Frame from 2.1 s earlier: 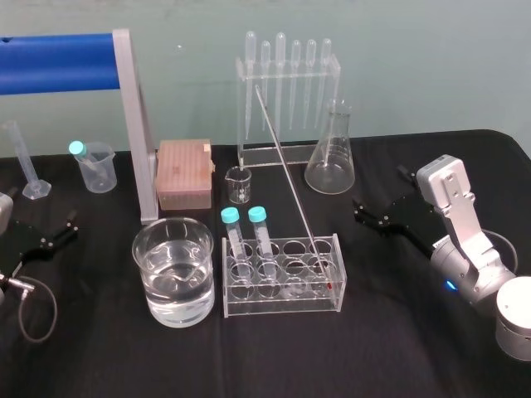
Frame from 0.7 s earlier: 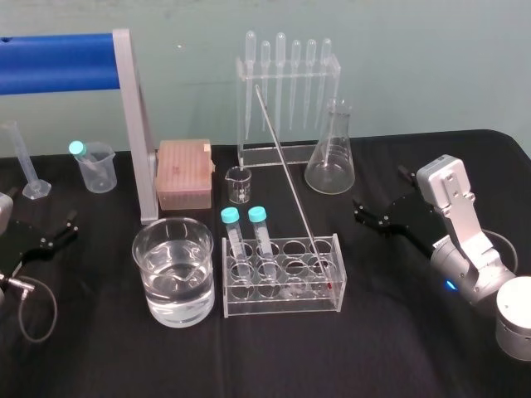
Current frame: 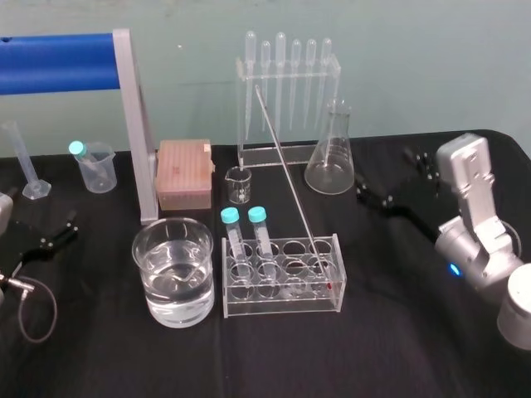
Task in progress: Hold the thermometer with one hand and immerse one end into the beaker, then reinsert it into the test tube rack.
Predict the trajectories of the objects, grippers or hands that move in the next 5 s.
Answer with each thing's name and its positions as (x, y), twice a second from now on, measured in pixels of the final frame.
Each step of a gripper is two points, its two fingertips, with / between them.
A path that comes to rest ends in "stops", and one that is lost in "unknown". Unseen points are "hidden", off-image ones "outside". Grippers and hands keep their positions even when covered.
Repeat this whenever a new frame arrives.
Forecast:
glass thermometer with red bulb: (294, 187) (294, 187) (294, 187) (294, 187) (294, 187) (294, 187) (294, 187) (294, 187) (294, 187) (295, 187) (298, 163)
robot's right gripper: (357, 177)/(401, 154) (307, 98)/(351, 77) (258, 104)/(300, 83) (251, 134)/(292, 114) (250, 144)/(290, 124) (246, 147)/(286, 126) (246, 147)/(286, 126) (252, 143)/(278, 129) (264, 139)/(271, 135) (267, 138)/(270, 136) (274, 111)/(278, 109)

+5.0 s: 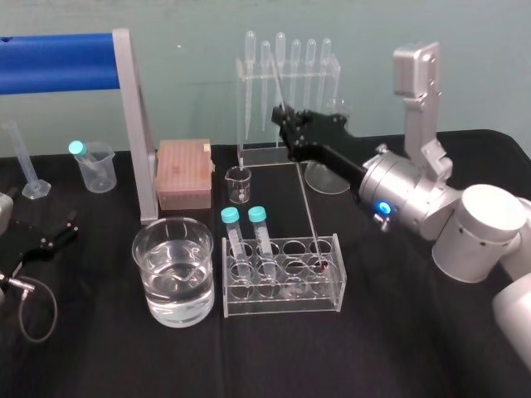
glass thermometer with red bulb: (298, 163) (275, 105) (244, 61) (184, 82) (150, 121) (145, 154) (149, 183) stops
robot's right gripper: (274, 111)/(278, 109) (271, 26)/(274, 24) outside (157, 4)/(160, 2) (120, 75)/(122, 72) (114, 108)/(117, 105) (114, 137)/(116, 134) stops

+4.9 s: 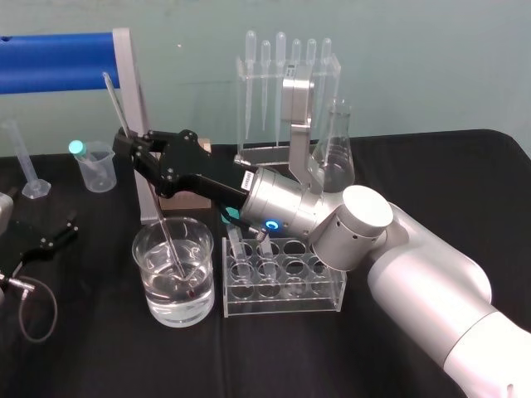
glass thermometer with red bulb: (149, 185) (149, 185) (149, 185) (149, 185) (149, 185) (149, 185) (149, 185) (149, 185) (149, 185) (149, 182) (148, 170)

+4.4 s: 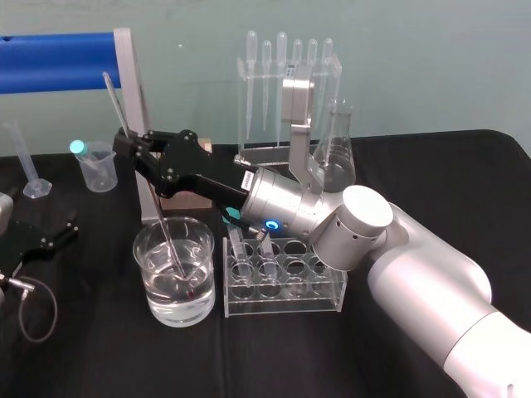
glass thermometer with red bulb: (149, 185) (148, 172) (148, 160) (153, 137) (228, 80) (313, 87) (336, 116) (326, 136) (317, 155) (312, 169) (310, 179)
robot's right gripper: (115, 139)/(117, 136) (115, 139)/(117, 136) (112, 136)/(114, 133) (121, 87)/(123, 83) outside (323, 23)/(327, 20) (331, 72)/(334, 69) (315, 88)/(318, 85) (300, 108)/(303, 106) (295, 121)/(298, 119) (292, 134)/(295, 132)

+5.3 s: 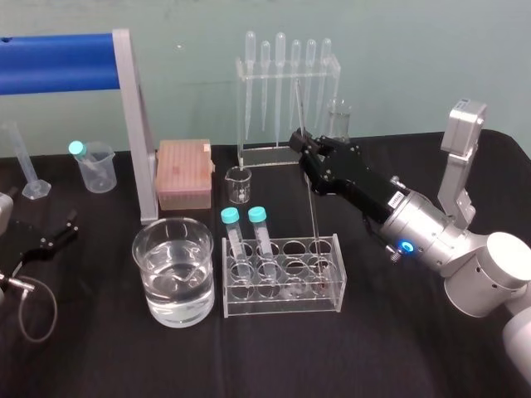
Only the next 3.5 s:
glass thermometer with red bulb: (309, 185) (302, 186) (295, 187) stops
robot's right gripper: (292, 136)/(295, 134) (292, 136)/(295, 134) (284, 138)/(297, 128) (276, 143)/(304, 123) (277, 141)/(310, 119) (349, 137)/(399, 120) (359, 170)/(407, 157) (358, 170)/(406, 157)

